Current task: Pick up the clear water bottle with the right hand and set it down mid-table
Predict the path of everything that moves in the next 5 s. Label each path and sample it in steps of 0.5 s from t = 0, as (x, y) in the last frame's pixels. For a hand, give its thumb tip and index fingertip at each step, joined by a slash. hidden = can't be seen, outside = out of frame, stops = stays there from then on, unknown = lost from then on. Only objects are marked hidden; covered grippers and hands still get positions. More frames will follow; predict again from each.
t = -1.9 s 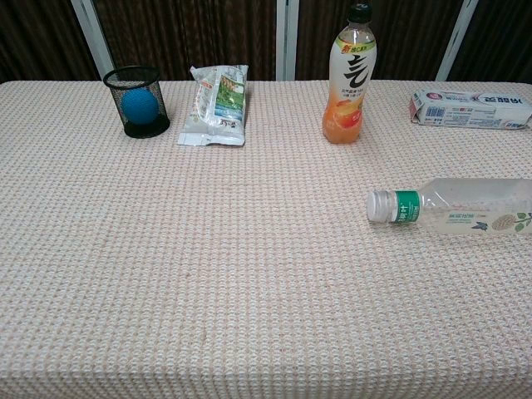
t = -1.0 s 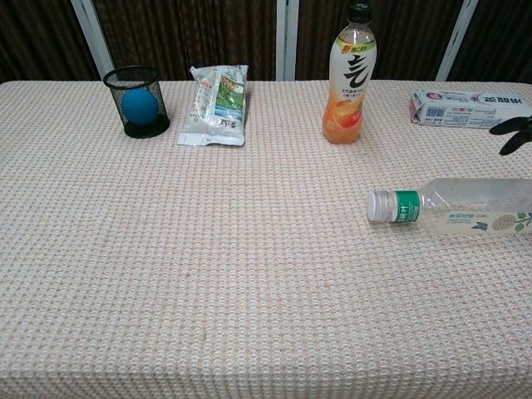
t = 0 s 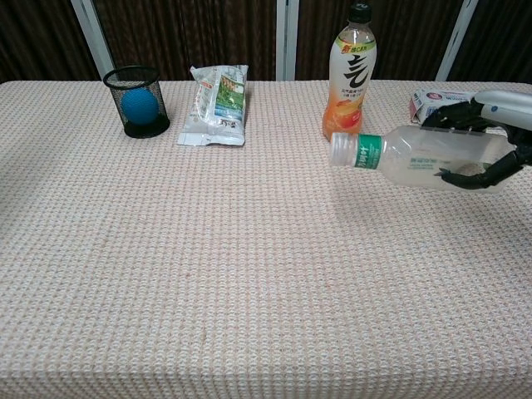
clear plastic bottle with green label: (432, 157) (316, 103) (269, 101) (253, 101) (249, 105) (248, 102) (244, 106) (246, 104) (247, 107) (256, 96) (247, 109)
translucent white bottle cap: (340, 150) (227, 62) (176, 56) (159, 53) (156, 58) (154, 55) (148, 59) (148, 56) (148, 58) (153, 43) (147, 62)
left robot hand: outside (55, 88)/(58, 8) (115, 83)/(125, 5) (139, 75)/(153, 8) (143, 68)/(157, 13) (145, 71)/(155, 12) (143, 67)/(154, 12) (147, 71)/(153, 10) (138, 69)/(153, 12) (136, 81)/(151, 7) (139, 71)/(153, 11)
right robot hand: (441, 175)/(421, 127) (336, 128)/(326, 72) (294, 129)/(283, 70) (281, 128)/(270, 70) (277, 132)/(266, 74) (275, 130)/(263, 71) (272, 134)/(259, 75) (274, 132)/(262, 72) (274, 135)/(263, 75) (279, 124)/(269, 63) (274, 136)/(262, 78)

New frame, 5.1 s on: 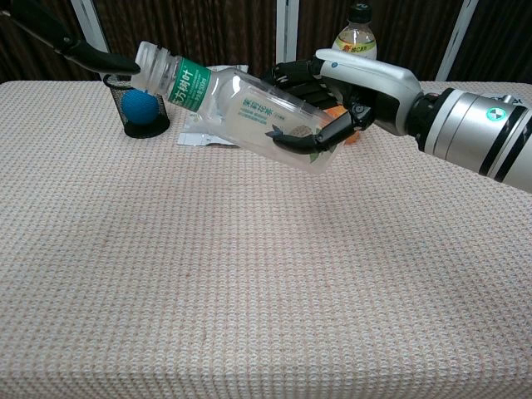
clear plastic bottle with green label: (245, 112) (250, 104) (244, 111) (253, 99) (258, 94) (259, 92) (258, 93) (258, 92) (275, 102) (339, 115) (349, 139)
translucent white bottle cap: (145, 66) (147, 53) (140, 60) (147, 45) (152, 37) (154, 34) (154, 35) (146, 26) (129, 25) (106, 105) (106, 167)
left robot hand: (140, 69)/(153, 12) (140, 78)/(153, 8) (137, 61)/(151, 12) (135, 76)/(152, 7) (137, 71)/(162, 9) (139, 61)/(169, 13) (140, 56)/(168, 13) (139, 50)/(165, 11) (126, 48)/(150, 9) (103, 123)/(123, 95) (91, 175)/(128, 109)
right robot hand: (274, 139)/(261, 81) (278, 133)/(265, 72) (272, 137)/(259, 77) (277, 128)/(266, 67) (281, 122)/(270, 62) (282, 121)/(272, 61) (281, 121)/(270, 61) (281, 121)/(270, 62) (299, 127)/(287, 70) (360, 135)/(346, 80) (364, 157)/(345, 110)

